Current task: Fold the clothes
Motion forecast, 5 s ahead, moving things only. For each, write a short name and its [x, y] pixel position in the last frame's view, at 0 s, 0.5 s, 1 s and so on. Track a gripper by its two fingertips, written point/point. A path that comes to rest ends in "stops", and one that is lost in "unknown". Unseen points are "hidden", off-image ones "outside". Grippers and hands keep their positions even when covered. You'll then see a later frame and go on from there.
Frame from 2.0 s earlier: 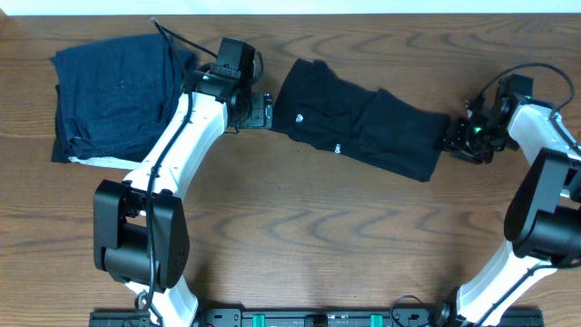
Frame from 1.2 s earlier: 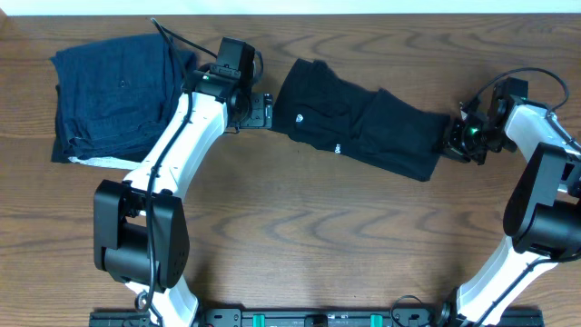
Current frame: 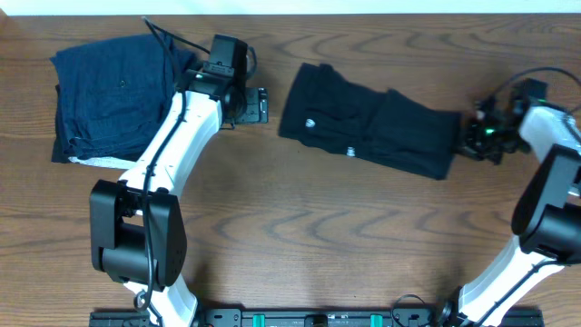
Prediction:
black garment: [369, 123] [402, 123] [413, 118] [395, 112] [385, 116] [382, 117] [378, 117] stops
robot's right gripper: [458, 148]/[458, 148] [513, 142]/[513, 142] [482, 91]/[482, 91] [414, 70]/[414, 70] [378, 107]/[378, 107] [367, 110]/[367, 110] [352, 111]/[355, 111] [353, 111]/[356, 110] [366, 127]/[366, 127] [360, 145]/[360, 145] [361, 82]/[361, 82]

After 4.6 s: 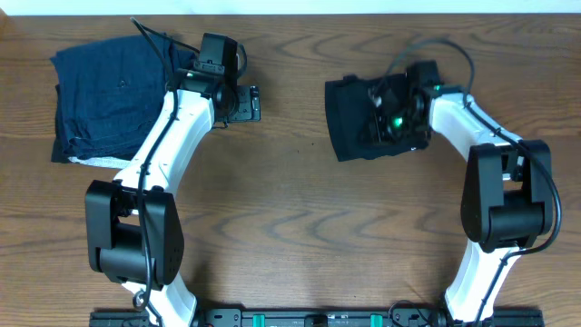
black garment: [376, 117] [376, 117] [376, 117] [376, 117] [376, 117] [375, 117] [371, 117] [368, 117] [351, 119] [341, 120] [341, 120]
robot's left gripper: [216, 109]/[251, 108] [216, 109]/[251, 108] [216, 109]/[251, 108] [216, 108]/[251, 108] [260, 90]/[294, 90] [334, 93]/[364, 96] [378, 113]/[383, 114] [359, 145]/[363, 146] [312, 136]/[314, 136] [294, 104]/[299, 106] [287, 108]/[292, 109]
robot's right gripper: [360, 133]/[360, 133] [363, 79]/[363, 79] [360, 80]/[362, 80] [406, 42]/[416, 42] [443, 63]/[485, 71] stops

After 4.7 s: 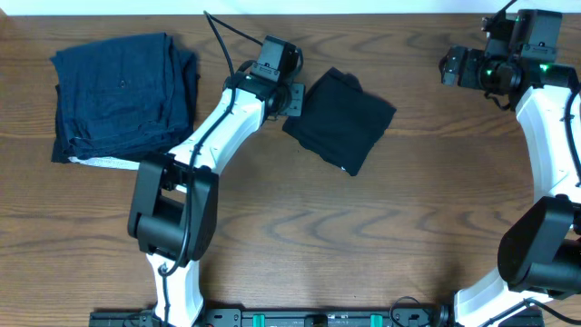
black garment: [341, 120] [341, 120] [341, 120] [341, 120] [339, 122] [335, 125] [330, 129] stops
robot's left gripper: [288, 97]/[293, 98] [286, 118]/[291, 119] [288, 131]/[293, 131] [290, 128]/[293, 128] [297, 113]/[299, 113] [291, 141]/[293, 141] [272, 137]/[295, 136] [268, 111]/[303, 113] [284, 111]/[320, 120] [281, 121]/[315, 130] [283, 122]/[315, 130]

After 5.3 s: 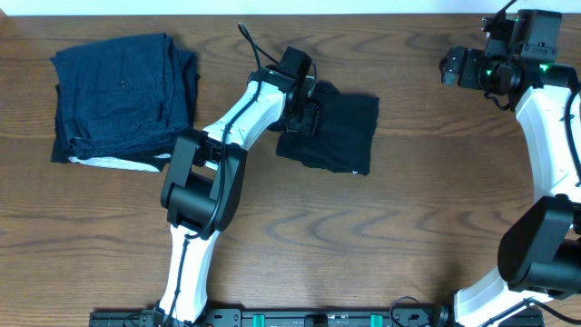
black garment: [330, 129] [330, 128] [327, 115] [226, 50] [138, 14] [125, 20] [127, 44] [126, 59] [125, 70] [123, 75] [121, 77]
robot's left gripper: [289, 124]/[312, 129] [303, 128]/[305, 128] [304, 102]/[306, 102] [249, 5]/[251, 5] outside outside [91, 46]/[91, 44] [98, 72]/[99, 69] [100, 95]/[102, 92] [105, 111]/[124, 82] [98, 67]/[100, 66]

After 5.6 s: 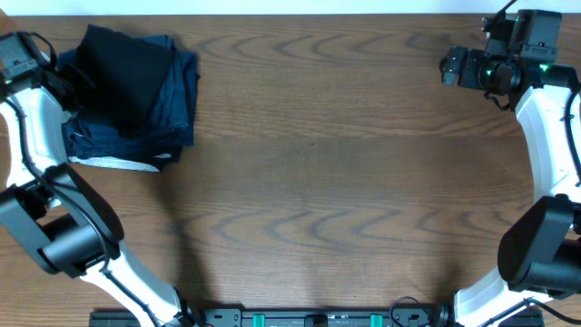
robot's left gripper: [83, 98]/[84, 98] [67, 55]/[68, 55] [147, 52]/[148, 51] [140, 71]/[181, 51] stops
robot's right gripper: [443, 63]/[486, 71] [444, 63]/[486, 71] [443, 63]/[486, 71] [443, 63]/[486, 71] [443, 63]/[486, 71] [465, 47]/[520, 52] [507, 123]/outside [472, 153]/[539, 151] [436, 164]/[490, 159] [430, 176]/[477, 176] [431, 179]/[478, 182]

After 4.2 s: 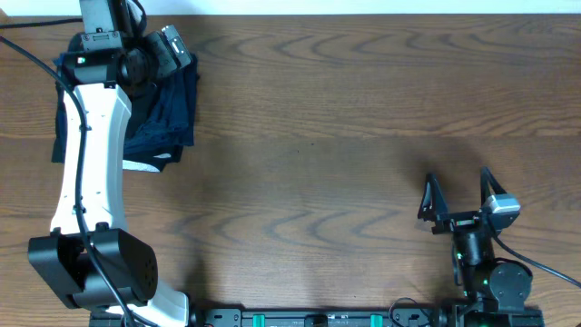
robot's left gripper: [140, 71]/[181, 51] [140, 71]/[181, 51] [140, 71]/[181, 51] [140, 71]/[181, 51] [141, 75]/[182, 55] [142, 96]/[190, 77] [127, 146]/[181, 132] [155, 170]/[199, 160] [160, 189]/[200, 178] [156, 194]/[199, 183] [151, 187]/[199, 182]
robot's right gripper: [432, 172]/[481, 169] [429, 179]/[476, 182] stops

